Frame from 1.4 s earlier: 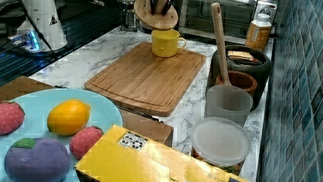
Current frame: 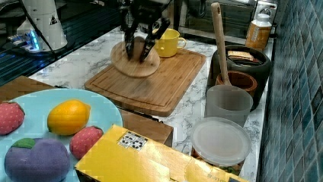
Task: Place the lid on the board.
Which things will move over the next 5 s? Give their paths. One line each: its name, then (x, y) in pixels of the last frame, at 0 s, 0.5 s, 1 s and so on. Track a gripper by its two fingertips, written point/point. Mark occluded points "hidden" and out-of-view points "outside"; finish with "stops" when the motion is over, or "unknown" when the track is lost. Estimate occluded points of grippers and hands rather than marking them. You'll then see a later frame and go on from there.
round wooden lid with peg handle: (135, 58) (125, 69) (120, 76) (123, 78) (126, 79) (129, 80) stops
black robot gripper: (129, 60)/(141, 62) (119, 70)/(130, 72) (113, 74)/(127, 77) (114, 69)/(135, 72) (116, 65)/(143, 68) (117, 61)/(149, 65) (116, 61)/(148, 66) (116, 62)/(147, 67) (115, 63)/(146, 68) (117, 62)/(148, 67) (118, 62)/(149, 67)

